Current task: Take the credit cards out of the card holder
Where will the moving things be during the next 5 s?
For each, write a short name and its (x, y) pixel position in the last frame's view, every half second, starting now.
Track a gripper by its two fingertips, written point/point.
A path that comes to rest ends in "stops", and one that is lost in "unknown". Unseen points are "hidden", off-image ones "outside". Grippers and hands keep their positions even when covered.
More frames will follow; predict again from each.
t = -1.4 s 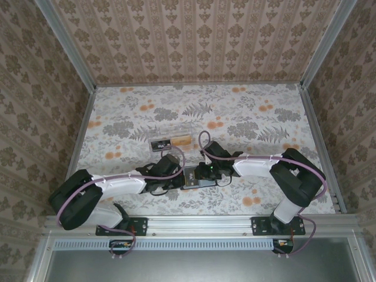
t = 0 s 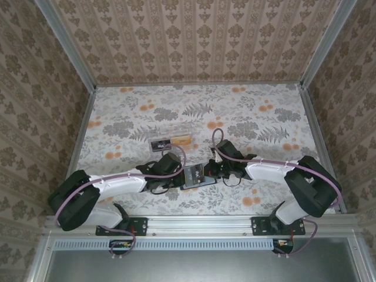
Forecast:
black credit card: (197, 175) (198, 175) (198, 175) (198, 174) (200, 172) (208, 161) (206, 151) (180, 146) hidden hidden hidden
robot's left gripper: (183, 180)/(183, 180) (189, 176)/(189, 176) (190, 178)/(190, 178) (190, 178)/(190, 178) (190, 178)/(190, 178) (189, 175)/(189, 175) (154, 156)/(173, 155) (125, 168)/(142, 166) (120, 174)/(138, 172) (115, 179)/(134, 175) (115, 179)/(133, 176)
robot's right gripper: (204, 173)/(204, 173) (204, 174)/(204, 174) (203, 174)/(206, 175) (202, 174)/(205, 174) (204, 171)/(205, 172) (220, 165)/(220, 165) (212, 150)/(212, 150) (172, 144)/(173, 144) (165, 146)/(165, 145) (165, 146)/(164, 146) (161, 142)/(161, 142)

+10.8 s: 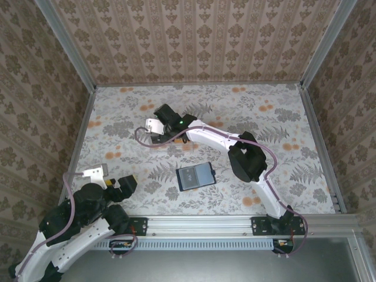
robot's left gripper: (115, 179)/(133, 176) (120, 178)/(139, 175) (153, 177)/(168, 175) (170, 178)/(184, 175) (175, 180)/(188, 178) (177, 180)/(190, 178) (179, 181)/(191, 178) (182, 179)/(197, 177) (178, 176)/(195, 174) (176, 177)/(193, 175) (178, 179)/(194, 177)
robot's right gripper: (163, 134)/(164, 127) (168, 134)/(171, 127) (195, 153)/(202, 148) (209, 175)/(215, 173) (207, 176)/(212, 175) stops

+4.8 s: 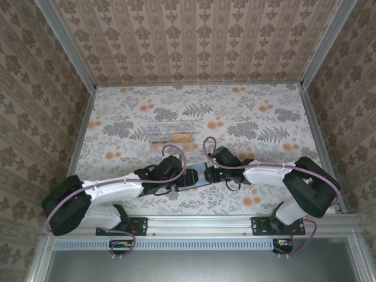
robot's left gripper: (178, 178)/(195, 176) (178, 180)/(195, 178) (181, 178)/(199, 176) (185, 177)/(202, 175) (178, 174)/(196, 172) (177, 174)/(180, 173) (180, 177)/(182, 177) (180, 179)/(181, 179) (181, 179)/(181, 179) (179, 180)/(179, 180) (178, 180)/(178, 180)
robot's right gripper: (206, 176)/(211, 175) (206, 176)/(211, 175) (206, 176)/(211, 175) (206, 176)/(211, 175) (209, 174)/(215, 173) (200, 170)/(205, 169) (193, 176)/(196, 176) (191, 178)/(195, 178) (192, 177)/(192, 177) stops

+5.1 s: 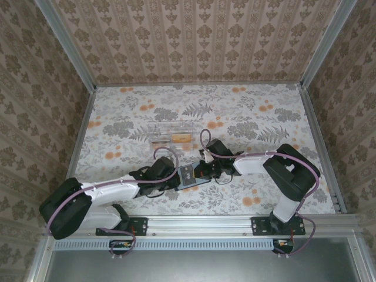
black credit card: (188, 176) (187, 175) (186, 175) (186, 175) (189, 173) (192, 172) (192, 172) (192, 173) (195, 171) (203, 163) (185, 147)
robot's left gripper: (178, 180)/(178, 180) (179, 179)/(179, 179) (179, 180)/(179, 180) (179, 180)/(179, 180) (180, 180)/(180, 180) (179, 180)/(179, 180) (184, 176)/(184, 176) (184, 179)/(184, 179) (184, 178)/(184, 178) (181, 173)/(184, 173) (141, 163)/(159, 159)
robot's right gripper: (194, 176)/(194, 176) (191, 177)/(191, 177) (191, 176)/(191, 176) (191, 175)/(193, 175) (192, 175)/(192, 175) (199, 169)/(199, 169) (197, 171)/(198, 171) (195, 174)/(197, 174) (198, 172)/(198, 172) (208, 164)/(209, 164) (192, 144)/(193, 144)

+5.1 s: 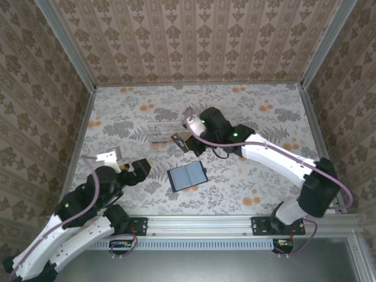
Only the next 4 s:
black credit card: (180, 143) hidden hidden hidden hidden hidden (161, 139) stops
robot's left gripper: (129, 165)/(148, 160) (109, 175)/(128, 170) (106, 178)/(126, 172) stops
robot's right gripper: (186, 143)/(186, 143) (165, 148)/(165, 148) (165, 145)/(165, 144) (163, 140)/(163, 140) (163, 139)/(163, 139) (164, 139)/(164, 134) (163, 131)/(163, 127) (163, 135)/(163, 133) (163, 134)/(164, 128)

